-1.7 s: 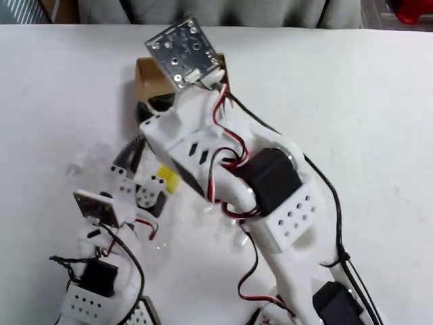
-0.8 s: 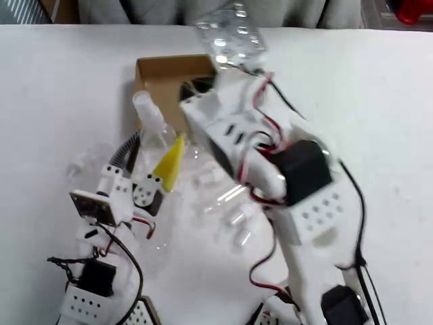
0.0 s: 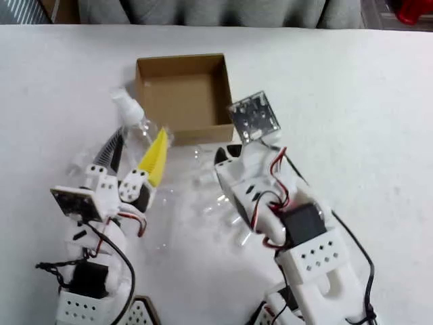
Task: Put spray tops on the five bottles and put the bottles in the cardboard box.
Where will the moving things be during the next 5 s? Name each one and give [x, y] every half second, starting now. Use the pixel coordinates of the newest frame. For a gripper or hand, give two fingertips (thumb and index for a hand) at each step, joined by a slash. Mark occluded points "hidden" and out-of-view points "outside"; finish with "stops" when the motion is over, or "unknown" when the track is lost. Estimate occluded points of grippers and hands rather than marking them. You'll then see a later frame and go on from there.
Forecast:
clear bottle with white spray top: [141, 125] [137, 119] [134, 113] [131, 106] [136, 117] [141, 128] [147, 138] [135, 137] [125, 109] [142, 69] [153, 49]
left gripper: [124, 126]/[164, 127] [120, 117]/[160, 117] [116, 108]/[155, 107] [112, 99]/[151, 96] [118, 112]/[159, 111] [123, 126]/[166, 125] [129, 139]/[174, 140] [114, 135]/[163, 132] [103, 106]/[150, 101] [122, 66]/[162, 64] [137, 51]/[173, 51]
right gripper: [220, 148]/[228, 146] [194, 160]/[201, 157] [168, 172]/[174, 168] [141, 185]/[147, 179] [140, 188]/[146, 181] [139, 190]/[145, 182] [137, 193]/[144, 184] [156, 181]/[162, 176] [166, 183]/[171, 179] [173, 180]/[179, 177] [175, 179]/[180, 175]

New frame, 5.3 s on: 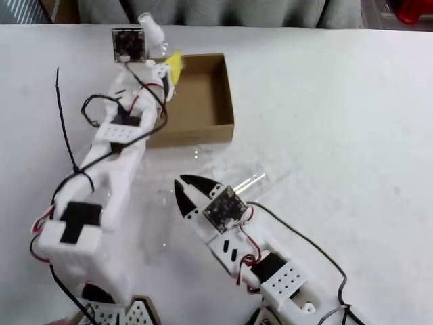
clear bottle with white spray top: [160, 49] [151, 52] [151, 53] [152, 55] [151, 60] stops
left gripper: [144, 52]/[179, 52] [135, 51]/[166, 49] [135, 52]/[166, 50] [135, 53]/[168, 51] [134, 54]/[177, 57] [133, 54]/[182, 59] [132, 54]/[181, 59] [129, 55]/[179, 61] [124, 54]/[176, 62] [112, 74]/[167, 87] [91, 104]/[152, 111]
human hand: [73, 324]/[70, 318] [70, 306]/[72, 288] [73, 306]/[74, 290] [75, 306]/[76, 292] [76, 310]/[78, 299] [73, 311]/[77, 299] [68, 314]/[72, 303] [64, 322]/[68, 311] outside outside outside

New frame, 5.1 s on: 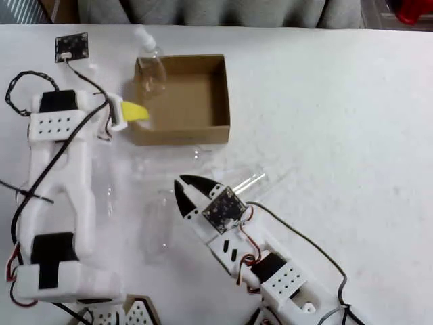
left gripper: [87, 110]/[149, 116] [86, 155]/[150, 159] [83, 178]/[136, 177] [82, 174]/[121, 173] [83, 164]/[114, 163] [80, 150]/[113, 149] [87, 139]/[112, 146] [89, 131]/[111, 144] [77, 128]/[97, 140] [59, 127]/[78, 138] [80, 126]/[102, 140]

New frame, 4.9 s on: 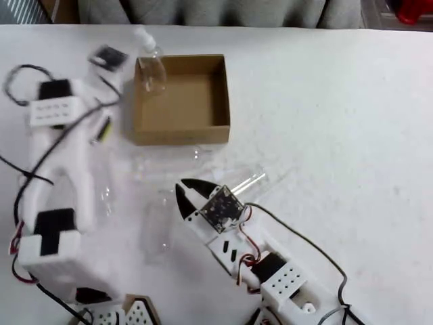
clear plastic bottle: [102, 180] [97, 181] [92, 182] [90, 183] [93, 182] [96, 182] [99, 186] [101, 190] [103, 196] [106, 201] [107, 198]
left gripper: [83, 126]/[105, 139] [71, 127]/[92, 141] [59, 129]/[79, 142] [55, 134]/[74, 150] [66, 144]/[81, 168] [75, 155]/[87, 185] [83, 167]/[86, 199] [91, 177]/[87, 210] [95, 177]/[92, 213] [89, 174]/[94, 208] [88, 177]/[109, 208]

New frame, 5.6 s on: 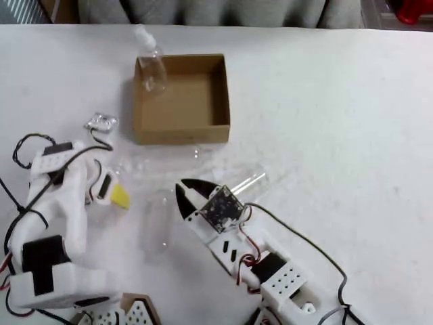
clear plastic bottle: [107, 195] [108, 194] [110, 192] [111, 192] [111, 192] [110, 189] [105, 187] [84, 171] hidden hidden hidden
left gripper: [87, 180]/[128, 207] [90, 174]/[130, 199] [94, 169]/[133, 191] [95, 166]/[134, 187] [93, 167]/[132, 190] [93, 168]/[126, 189] [91, 169]/[120, 188] [70, 164]/[100, 176] outside outside outside
right gripper: [176, 183]/[181, 179] [175, 184]/[180, 180] [174, 184]/[179, 181] [174, 185]/[178, 181] [173, 185]/[178, 181] [173, 186]/[178, 181] [173, 186]/[178, 181] [173, 186]/[178, 181] [175, 189]/[180, 186] [194, 188]/[200, 185] [234, 196]/[241, 192]

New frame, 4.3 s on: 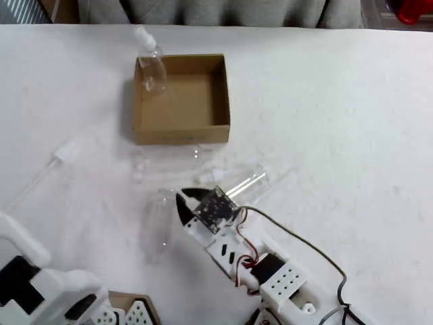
clear plastic bottle: hidden hidden hidden hidden hidden hidden hidden hidden [84, 110] [78, 120] [133, 125]
white spray top: hidden hidden [246, 232] hidden hidden hidden hidden hidden [212, 73] [156, 55] [157, 53]
left gripper: outside outside outside outside outside [0, 190]/[0, 169] [18, 167]/[32, 150] [41, 139]/[72, 127] [64, 110]/[112, 104] [59, 110]/[109, 105] [115, 121]/[156, 132]
right gripper: [177, 193]/[181, 190] [221, 180]/[227, 178] [254, 220]/[261, 213] [245, 226]/[258, 229] [241, 230]/[256, 238] [241, 233]/[255, 242] [228, 185]/[245, 188] [212, 124]/[233, 120] [196, 63]/[221, 51] [132, 51]/[157, 29] [131, 49]/[156, 28]

